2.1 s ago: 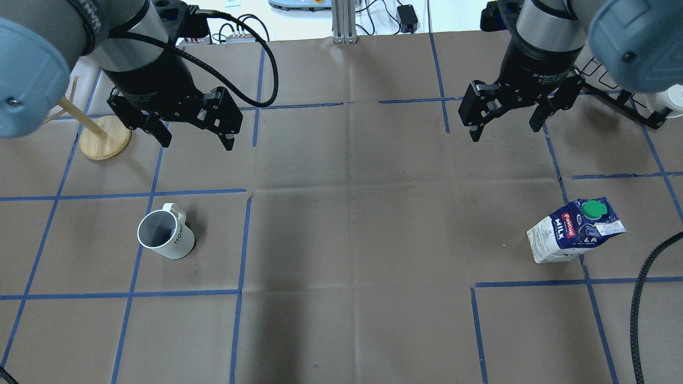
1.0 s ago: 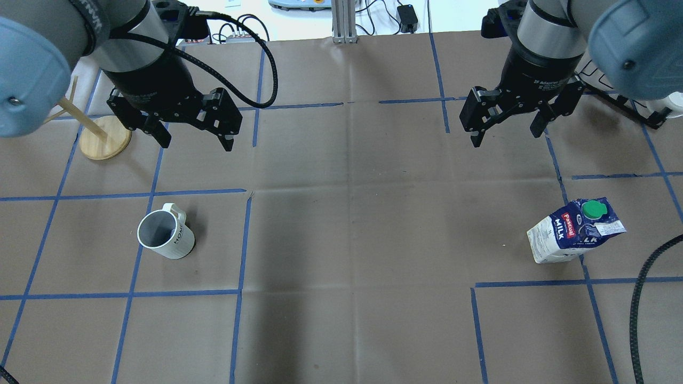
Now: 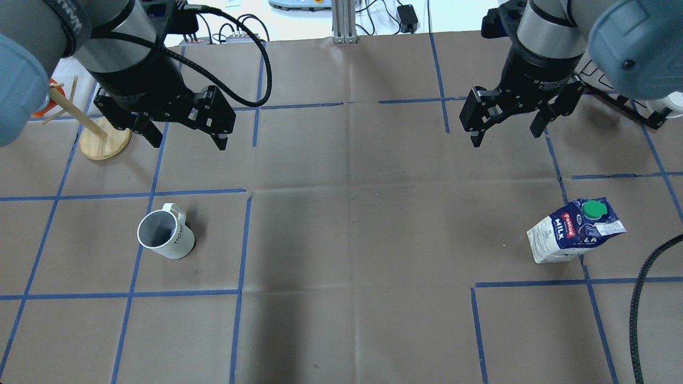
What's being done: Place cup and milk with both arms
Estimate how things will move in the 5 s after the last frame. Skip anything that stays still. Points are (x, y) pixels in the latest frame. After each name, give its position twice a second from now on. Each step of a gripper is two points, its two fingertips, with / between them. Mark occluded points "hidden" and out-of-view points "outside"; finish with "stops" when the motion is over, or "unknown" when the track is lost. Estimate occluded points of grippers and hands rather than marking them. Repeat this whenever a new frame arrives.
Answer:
white mug: (166, 231) (166, 231) (166, 231) (166, 231) (166, 231) (166, 231) (167, 231) (178, 214) (209, 166) (270, 129) (310, 114)
robot's left gripper: (165, 148)/(223, 149) (129, 187)/(183, 191) (120, 204)/(165, 212) (125, 219)/(164, 225) (129, 216)/(166, 222) (134, 222)/(168, 227) (145, 225)/(162, 228) (148, 213)/(149, 213) (189, 159)/(191, 159) (261, 113)/(262, 113) (298, 99)/(299, 99)

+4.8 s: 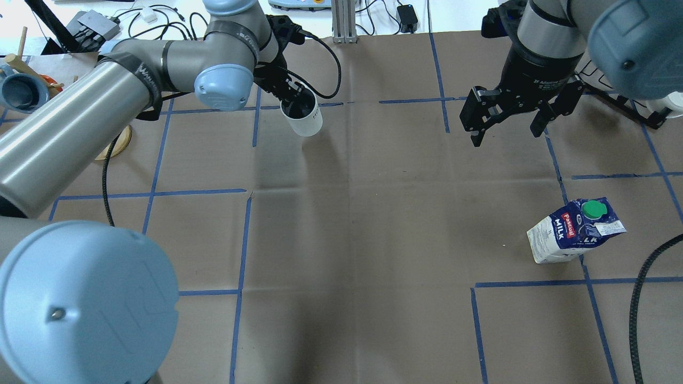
white mug: (302, 112) (317, 116) (321, 120) stops
robot's left gripper: (285, 101)/(286, 101) (301, 103)/(302, 104) (303, 110)/(304, 110) (304, 113)/(305, 113) (307, 114)/(308, 115) (306, 116)/(310, 117) (288, 104)/(318, 111) (255, 95)/(298, 100) (215, 113)/(270, 116) (199, 130)/(257, 134) (187, 126)/(245, 127)
robot's right gripper: (477, 141)/(532, 133) (477, 141)/(532, 133) (477, 141)/(532, 133) (478, 142)/(533, 133) (479, 146)/(533, 137) (483, 152)/(537, 142) (493, 145)/(546, 135) (539, 140)/(593, 128) (594, 169)/(645, 155) (583, 180)/(630, 167) (567, 199)/(612, 187)

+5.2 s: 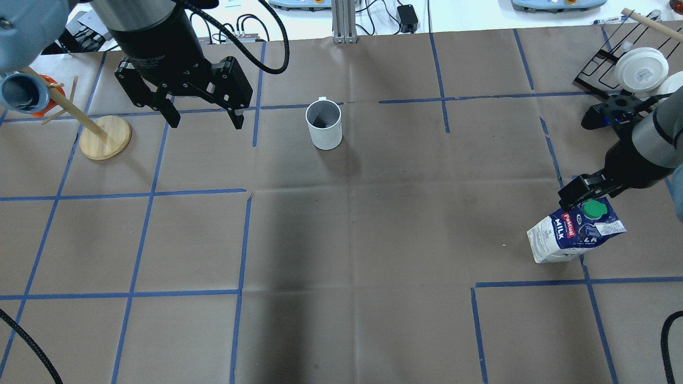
blue and white milk carton: (574, 230) (574, 230) (575, 230) (586, 215) (597, 201) (603, 182) (520, 114) (402, 101) (370, 105) (363, 106) (362, 106)
robot's left gripper: (178, 123)/(236, 123) (167, 118)/(226, 117) (155, 111)/(214, 108) (143, 109)/(201, 105) (143, 107)/(201, 104) (142, 105)/(201, 101) (142, 98)/(200, 94) stops
robot's right gripper: (564, 206)/(608, 193) (564, 225)/(608, 214) (567, 228)/(604, 220) (573, 224)/(605, 218) (589, 201)/(622, 194) (598, 156)/(632, 150) (504, 93)/(536, 87) (391, 87)/(418, 82) (358, 91)/(385, 88) (352, 93)/(379, 91) (349, 85)/(389, 83)

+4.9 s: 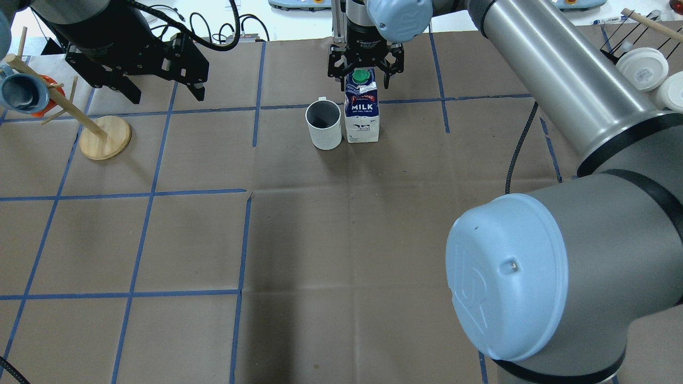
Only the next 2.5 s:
robot's right gripper: (347, 88)/(387, 85) (370, 77)/(414, 72) (439, 93)/(489, 88) (478, 134)/(534, 133) (467, 143)/(525, 142) (468, 138)/(525, 136)

